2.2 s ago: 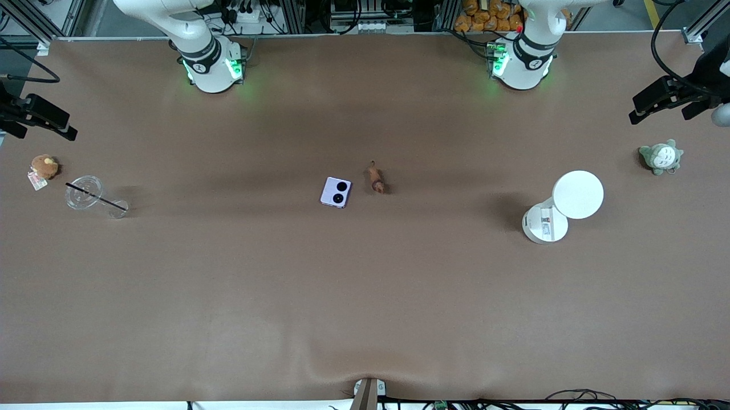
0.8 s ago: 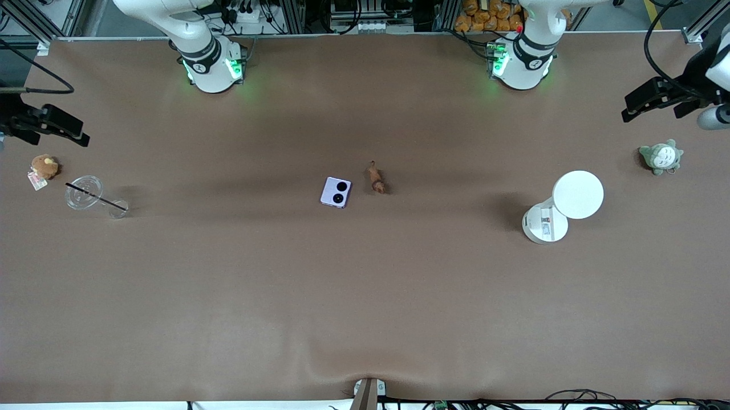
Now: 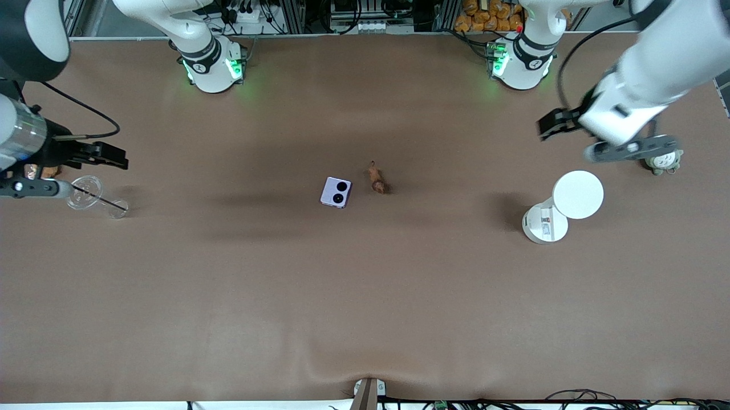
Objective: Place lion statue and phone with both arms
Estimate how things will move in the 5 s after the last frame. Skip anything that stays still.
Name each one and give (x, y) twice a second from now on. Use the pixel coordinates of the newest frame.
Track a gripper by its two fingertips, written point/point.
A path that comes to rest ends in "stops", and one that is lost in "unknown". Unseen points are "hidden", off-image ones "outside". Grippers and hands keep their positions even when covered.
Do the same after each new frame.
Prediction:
robot's left gripper: (547, 138)/(591, 133) (467, 158)/(506, 148) (410, 170)/(444, 157) (376, 175)/(404, 159) (366, 187)/(391, 171) (371, 191)/(388, 181) (378, 194)/(387, 188) (411, 206)/(422, 201) (454, 213)/(467, 209) (481, 215)/(494, 212) (494, 222)/(506, 220)
robot's right gripper: (82, 164)/(125, 165) (98, 164)/(140, 164) (139, 161)/(177, 157) (173, 155)/(207, 153) (201, 160)/(233, 160) (220, 163)/(251, 165) (236, 166)/(268, 170) (265, 175)/(295, 180) (297, 180)/(325, 188) (311, 185)/(339, 192) (316, 187)/(343, 193)

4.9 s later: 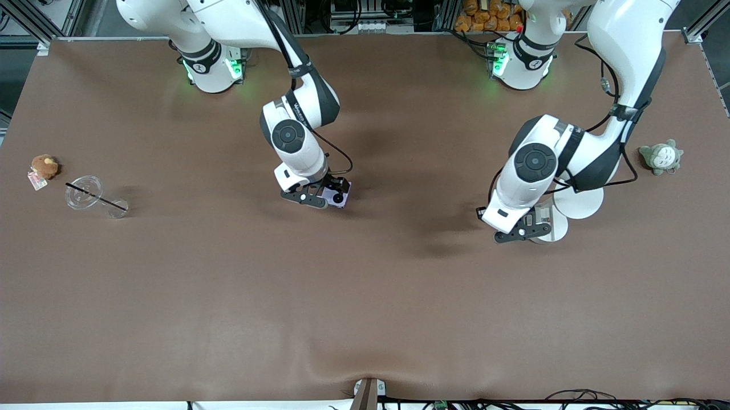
lavender flip phone: (335, 192) (335, 192) (335, 192) (334, 192) (330, 192) (295, 187) (265, 190) (227, 196) (205, 202) (185, 208) (173, 211)
robot's left gripper: (492, 221)/(505, 218) (498, 224)/(510, 223) (499, 225)/(512, 224) (502, 230)/(515, 229) (501, 231)/(513, 232) (500, 233)/(517, 234) (504, 237)/(538, 237) (506, 234)/(546, 233) (526, 218)/(570, 215) (543, 196)/(591, 191) (606, 167)/(655, 163)
robot's right gripper: (314, 185)/(341, 192) (318, 188)/(345, 195) (319, 189)/(346, 196) (324, 190)/(346, 195) (318, 189)/(341, 195) (281, 183)/(306, 187) (250, 186)/(278, 188) (215, 194)/(244, 194) (193, 200)/(222, 200) (179, 208)/(207, 208) (149, 213)/(175, 212)

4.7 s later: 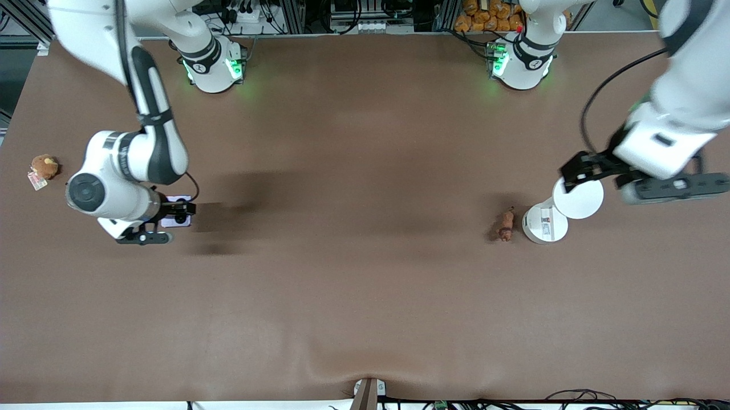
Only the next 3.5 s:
robot's left gripper: (570, 190)/(618, 185) (616, 148)/(663, 142) (618, 134)/(665, 128) (621, 133)/(668, 129) (626, 134)/(673, 128) (625, 130)/(673, 125) stops
robot's right gripper: (163, 212)/(190, 211) (141, 213)/(166, 213) (151, 209)/(177, 210) (141, 220)/(168, 218) (90, 243)/(122, 240) (68, 228)/(108, 223) outside/(44, 161) outside/(55, 129)

